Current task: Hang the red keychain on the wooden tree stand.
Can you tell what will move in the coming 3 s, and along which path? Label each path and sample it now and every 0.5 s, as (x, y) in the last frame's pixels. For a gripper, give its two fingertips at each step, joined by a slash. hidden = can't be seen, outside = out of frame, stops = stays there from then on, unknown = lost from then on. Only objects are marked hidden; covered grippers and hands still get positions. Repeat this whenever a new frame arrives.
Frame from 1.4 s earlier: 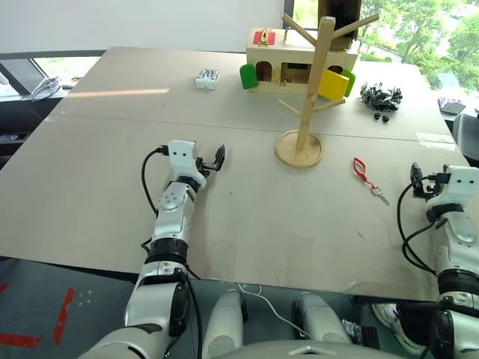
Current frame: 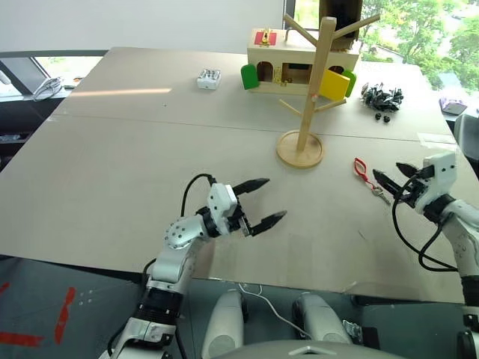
red keychain with key: (369, 180) (369, 180) (369, 180) (367, 171) (347, 150) (328, 129) (317, 116)
left gripper: (270, 179)/(287, 212) (273, 177)/(290, 211) (272, 177)/(290, 209) (272, 174)/(291, 206) (259, 142)/(280, 175) (245, 111)/(269, 144) (237, 92)/(262, 125)
right gripper: (373, 170)/(396, 163) (347, 175)/(370, 168) (350, 175)/(367, 172) (360, 166)/(364, 164) (342, 145)/(347, 141) (325, 123)/(329, 119) (313, 112)/(317, 108)

